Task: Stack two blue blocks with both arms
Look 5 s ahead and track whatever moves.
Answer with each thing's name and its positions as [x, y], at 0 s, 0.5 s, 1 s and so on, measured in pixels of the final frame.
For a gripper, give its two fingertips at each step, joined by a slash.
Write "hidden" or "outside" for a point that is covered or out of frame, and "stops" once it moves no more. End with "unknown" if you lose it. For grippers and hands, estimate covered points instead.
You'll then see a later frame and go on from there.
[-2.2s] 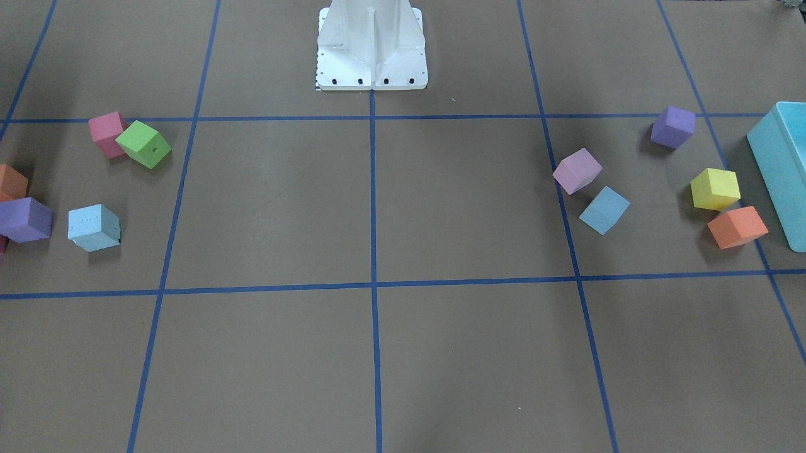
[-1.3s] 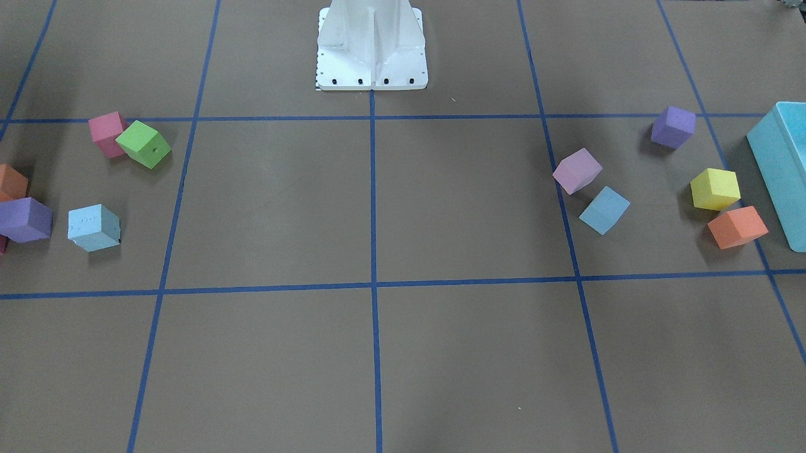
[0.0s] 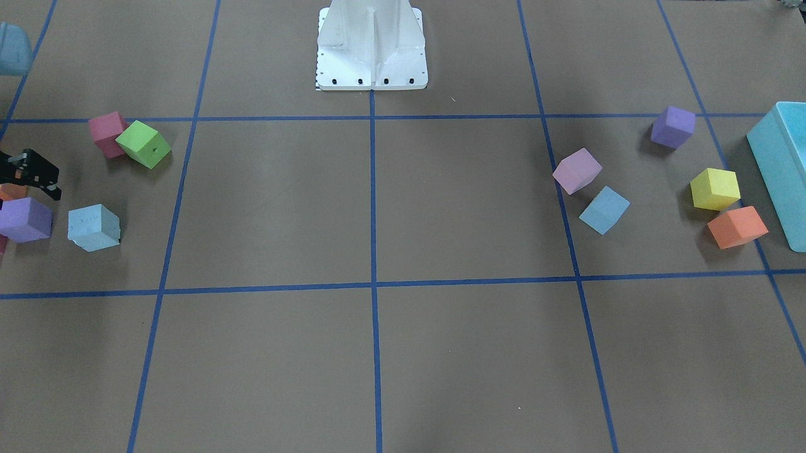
light blue block: [94, 228] [94, 228] [94, 228] [96, 228] [122, 226] [172, 223] [284, 215] [349, 208] [363, 204] [371, 202] [371, 204]
robot's right gripper: [58, 198]/[5, 207] [100, 208]/[49, 218] [110, 220]/[62, 232] [122, 227]/[76, 239] [123, 229]/[95, 237] [184, 227]/[153, 234] [320, 223]/[291, 225] [380, 217]/[353, 217] [387, 212]/[360, 211] [387, 212]/[361, 211] [401, 209]/[359, 209]

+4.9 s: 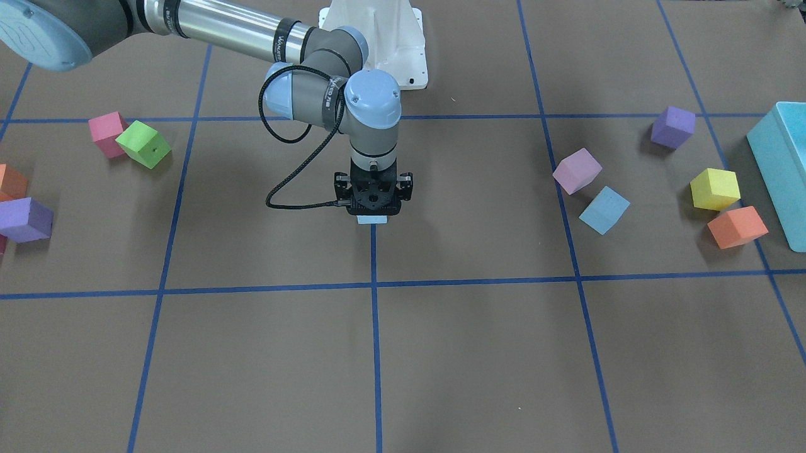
light blue block: [604, 210] [604, 210] [604, 210] [604, 210] [604, 210] [604, 210] [604, 210] [604, 210] [604, 210] [604, 210] [584, 210]
robot's left gripper: outside outside outside outside [800, 229]/[745, 205] [729, 231]/[681, 206] [663, 231]/[621, 205] [636, 223]/[597, 199] [631, 223]/[592, 201] [625, 224]/[588, 203] [611, 221]/[588, 207]
robot's right gripper: [393, 211]/[361, 211] [403, 210]/[356, 212] [300, 224]/[245, 228] [103, 226]/[42, 235] outside outside stops

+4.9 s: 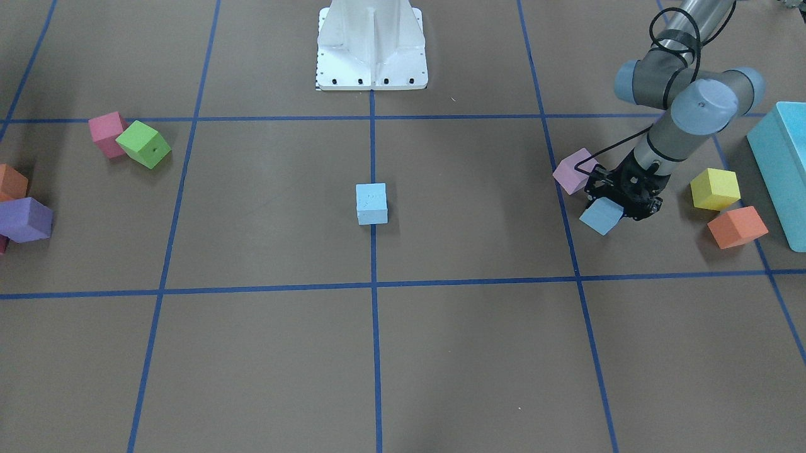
light blue block: [604, 210] [536, 209] [469, 208] [412, 196] [368, 186] stops
robot's left gripper: [614, 222]/[590, 208] [588, 223]/[563, 210] [476, 210]/[449, 205] [404, 187]/[376, 188] [381, 187]/[354, 190] [384, 187]/[358, 190] [384, 185]/[358, 188] [385, 188]/[359, 191] [388, 190]/[359, 193] [392, 184]/[347, 188] [417, 168]/[368, 165]

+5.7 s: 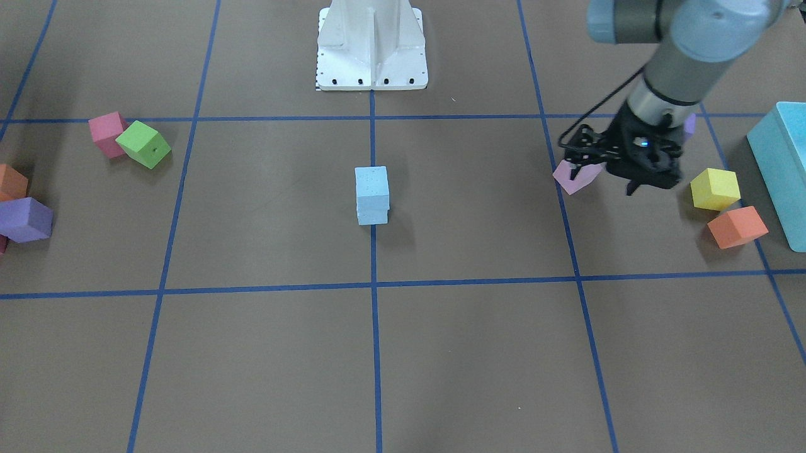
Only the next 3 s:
robot's left gripper: [630, 192]/[578, 177] outside/[782, 182] outside outside outside stops

